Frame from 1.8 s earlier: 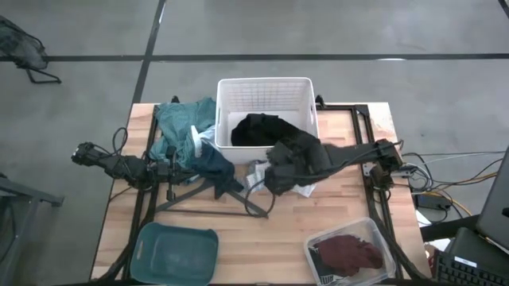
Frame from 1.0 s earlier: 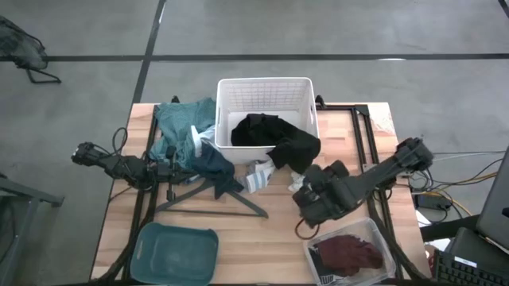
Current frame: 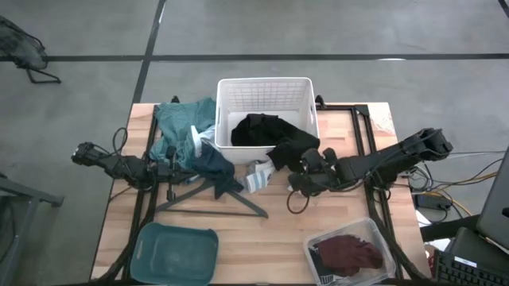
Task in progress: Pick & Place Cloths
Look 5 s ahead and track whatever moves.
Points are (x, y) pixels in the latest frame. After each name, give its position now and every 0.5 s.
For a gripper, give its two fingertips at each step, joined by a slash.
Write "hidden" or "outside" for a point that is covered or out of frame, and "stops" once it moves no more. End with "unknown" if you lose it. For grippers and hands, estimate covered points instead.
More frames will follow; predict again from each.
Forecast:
black garment: (277, 138) (269, 137) (265, 134) (266, 130) stops
robot's right gripper: (296, 164)/(302, 160) (285, 151)/(285, 151) (290, 99)/(290, 99) (270, 118)/(270, 117) (262, 118)/(269, 110) (261, 144)/(270, 129) (262, 188)/(267, 174) (263, 198)/(263, 198) (286, 186)/(286, 186) (317, 168)/(317, 168) (331, 164)/(331, 164)

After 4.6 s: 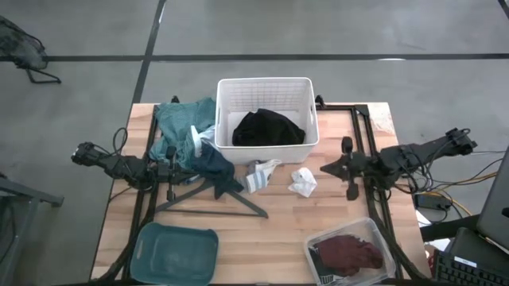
robot's left gripper: (197, 174)/(197, 175) (197, 174)/(197, 175) (197, 174)/(197, 175) (197, 174)/(197, 175) (197, 174)/(197, 175) (197, 174)/(197, 175) (197, 174)/(197, 175) (192, 166)/(192, 167) (199, 156)/(200, 160) (184, 139)/(194, 144) (181, 143)/(192, 146)
robot's right gripper: (320, 168)/(320, 168) (333, 163)/(333, 163) (330, 168)/(330, 168) (322, 176)/(322, 176) (323, 180)/(323, 180) stops

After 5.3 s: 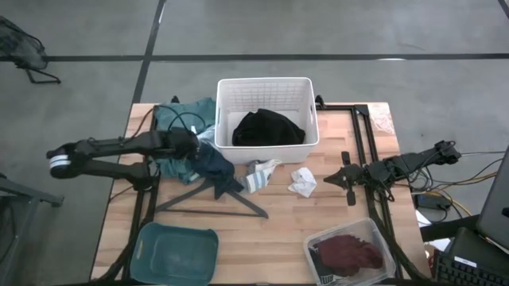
teal checked shirt: (184, 133) (184, 135) (184, 135) (185, 133) (194, 126) (215, 114) (232, 105) (239, 115) (241, 124) stops
robot's left gripper: (181, 148)/(191, 150) (190, 152)/(195, 154) (197, 149)/(197, 149) (190, 126)/(191, 126) (197, 86)/(197, 86) (232, 64)/(232, 65) (269, 53)/(269, 54) (284, 77)/(284, 77) (280, 95)/(281, 96) (278, 102)/(279, 103) (274, 112)/(275, 114)

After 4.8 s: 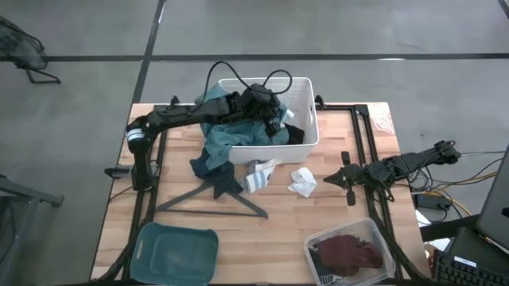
robot's left gripper: (276, 109)/(277, 109) (272, 113)/(274, 118) (270, 106)/(277, 118) (268, 99)/(275, 111) (258, 92)/(266, 105) (240, 104)/(247, 117) (226, 109)/(233, 122) (215, 119)/(222, 131) (210, 123)/(216, 134) (208, 126)/(215, 138) (208, 129)/(214, 141)

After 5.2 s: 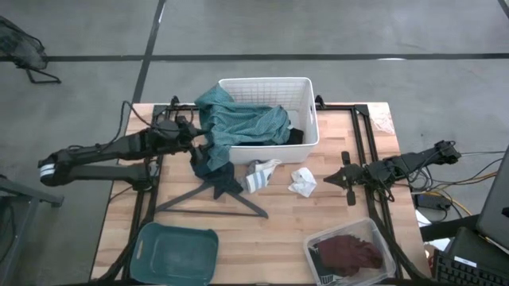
teal checked shirt: (238, 125) (238, 125) (238, 125) (238, 125) (237, 125) (237, 125) (237, 125) (237, 125) (237, 125) (241, 122) (247, 117)
robot's left gripper: (206, 130)/(212, 142) (187, 122)/(196, 134) (195, 128)/(200, 140) (204, 128)/(210, 140) (211, 134)/(211, 136) (212, 124)/(212, 124) (206, 148)/(207, 155) (200, 137)/(206, 152) (209, 138)/(214, 150) (213, 137)/(213, 138) (212, 105)/(212, 106)

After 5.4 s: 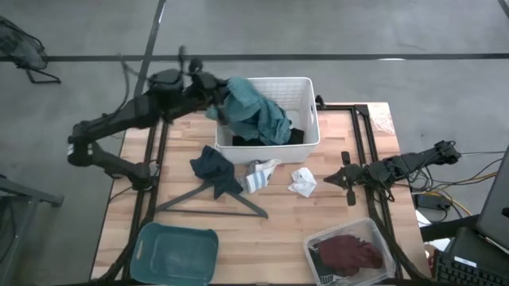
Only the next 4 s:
teal checked shirt: (251, 113) (254, 115) (257, 118) stops
robot's left gripper: (237, 80)/(237, 80) (275, 60)/(275, 60) (273, 83)/(273, 84) (263, 112)/(267, 119) (258, 103)/(265, 116) (242, 92)/(249, 105) (224, 99)/(230, 113) (220, 108)/(227, 121) (212, 118)/(218, 130)

